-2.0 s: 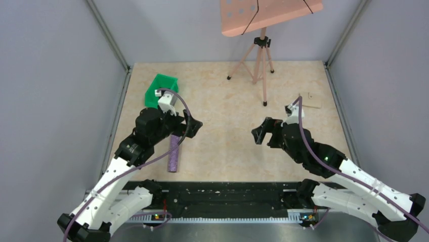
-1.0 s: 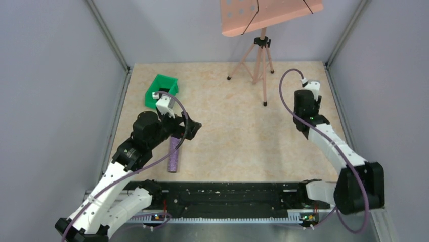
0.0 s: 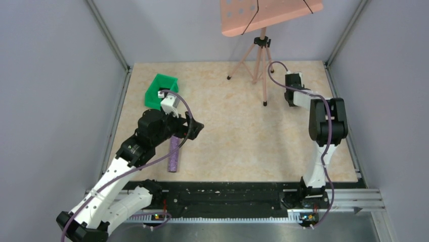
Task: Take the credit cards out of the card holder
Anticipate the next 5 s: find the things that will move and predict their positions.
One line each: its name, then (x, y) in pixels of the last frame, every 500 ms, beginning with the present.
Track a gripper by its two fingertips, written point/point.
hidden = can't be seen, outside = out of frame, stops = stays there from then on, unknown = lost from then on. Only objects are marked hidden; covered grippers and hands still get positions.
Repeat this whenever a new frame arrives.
beige card holder: (309, 100) (309, 100) (309, 98) (309, 98) (307, 106) (294, 131) (258, 145) (243, 148) (244, 148) (242, 148) (234, 151)
robot's left gripper: (187, 120)/(203, 125) (187, 121)/(203, 125) (187, 121)/(203, 125) (187, 121)/(203, 125) (187, 121)/(203, 125) (184, 120)/(200, 125) (178, 119)/(195, 122) (175, 118)/(193, 121) (186, 127)/(201, 129) (191, 141)/(205, 140) (189, 142)/(203, 139)
robot's right gripper: (298, 104)/(302, 104) (300, 102)/(303, 101) (301, 93)/(305, 93) (302, 98)/(306, 97) (306, 107)/(306, 107) (283, 130)/(283, 130) (244, 144)/(244, 144) (229, 141)/(237, 142) (240, 140)/(252, 139) (241, 146)/(252, 145) (238, 161)/(245, 161)

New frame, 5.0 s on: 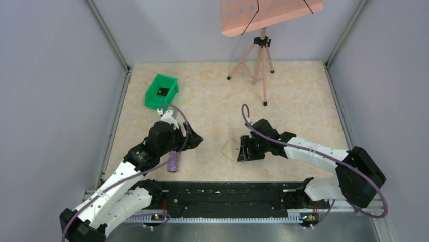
beige card holder: (234, 151) (234, 152) (234, 152) (233, 152) (229, 153) (237, 156) (237, 155) (237, 157) (237, 160) stops
robot's left gripper: (189, 141)/(202, 139) (178, 134)/(192, 131) (175, 137)/(189, 134) (178, 139)/(192, 137) (192, 147)/(204, 144) (206, 149)/(217, 146) (216, 156)/(227, 154) (225, 154)/(234, 153) (232, 155)/(233, 155) (234, 156)/(235, 156) (236, 157)/(236, 157)
robot's right gripper: (238, 160)/(245, 160) (235, 149)/(241, 147) (234, 152)/(239, 149) (235, 148)/(235, 148) (230, 151)/(230, 151) (241, 154)/(241, 154) (241, 153)/(241, 153) (238, 153)/(238, 153) (239, 156)/(243, 157) stops

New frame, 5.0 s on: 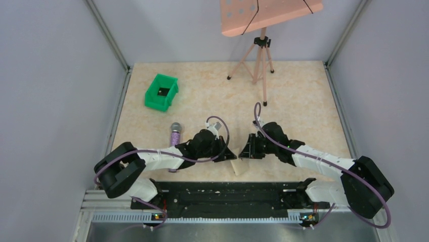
beige card holder: (239, 163) (240, 164) (241, 164) (241, 163) (241, 163) (242, 161) (243, 156) stops
robot's left gripper: (236, 157)/(236, 157) (236, 158)/(237, 158) (237, 158)/(238, 157) (238, 158)/(238, 158) (239, 157)/(239, 157) (236, 156)/(237, 156) (230, 148)/(236, 147) (221, 148)/(234, 147) (228, 150)/(242, 149) (233, 152)/(244, 151) (221, 153)/(231, 150)
robot's right gripper: (239, 156)/(241, 156) (241, 158)/(244, 158) (241, 160)/(244, 160) (242, 161)/(244, 161) (247, 159)/(247, 159) (253, 158)/(253, 158) (255, 153)/(255, 153) (254, 154)/(254, 154) (259, 156)/(263, 157) (254, 149)/(255, 149) (248, 154)/(249, 154)

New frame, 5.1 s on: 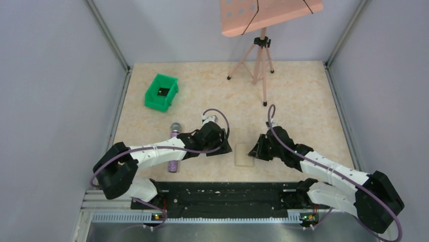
robot's left gripper: (220, 152)/(231, 150) (224, 153)/(237, 152) (231, 152)/(247, 153) (235, 153)/(253, 156) (232, 155)/(250, 158) (235, 157)/(246, 159) (230, 151)/(240, 151) (227, 157)/(233, 157) (232, 160)/(237, 160) (217, 144)/(224, 143) (215, 144)/(221, 143)
robot's right gripper: (249, 154)/(250, 154) (256, 153)/(257, 153) (258, 157)/(258, 157) (258, 157)/(258, 157) (258, 157)/(259, 158) (256, 160)/(257, 160) (255, 159)/(256, 160) (253, 160)/(254, 160) (250, 155)/(251, 155) (245, 157)/(246, 157) (234, 157)/(235, 157)

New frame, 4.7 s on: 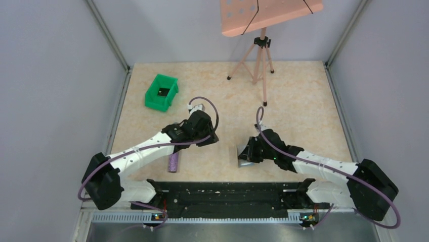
robot's left gripper: (212, 141)/(218, 139) (219, 149)/(224, 148) (227, 153)/(231, 152) (225, 157)/(228, 157) (223, 159)/(226, 159) (223, 160)/(226, 159) (223, 160)/(226, 159) (222, 157)/(226, 157) (223, 147)/(228, 146) (228, 156)/(232, 155) (226, 159)/(229, 159)
robot's right gripper: (238, 157)/(239, 157) (234, 156)/(235, 156) (234, 158)/(235, 158) (239, 152)/(243, 153) (241, 154)/(248, 155) (243, 154)/(250, 155) (239, 154)/(245, 155) (232, 158)/(237, 159) (229, 164)/(232, 164) (230, 160)/(235, 160) (243, 154)/(249, 154)

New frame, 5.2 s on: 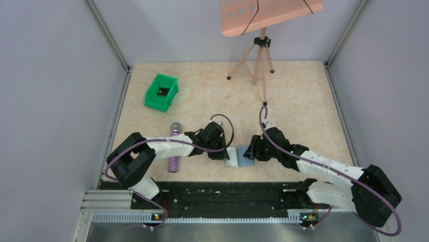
robot's left gripper: (226, 159)/(229, 158) (226, 159)/(229, 159) (226, 159)/(229, 159) (226, 160)/(229, 159) (224, 157)/(227, 157) (219, 150)/(223, 150) (220, 147)/(223, 147) (220, 147)/(224, 147) (221, 146)/(225, 145) (225, 152)/(227, 152) (224, 158)/(226, 158)
robot's right gripper: (244, 155)/(250, 155) (245, 156)/(252, 157) (244, 157)/(250, 157) (243, 156)/(246, 156) (239, 155)/(243, 155) (237, 156)/(239, 156) (232, 159)/(236, 159) (232, 159)/(235, 159) (229, 157)/(233, 157) (235, 155)/(239, 156) (236, 157)/(240, 158)

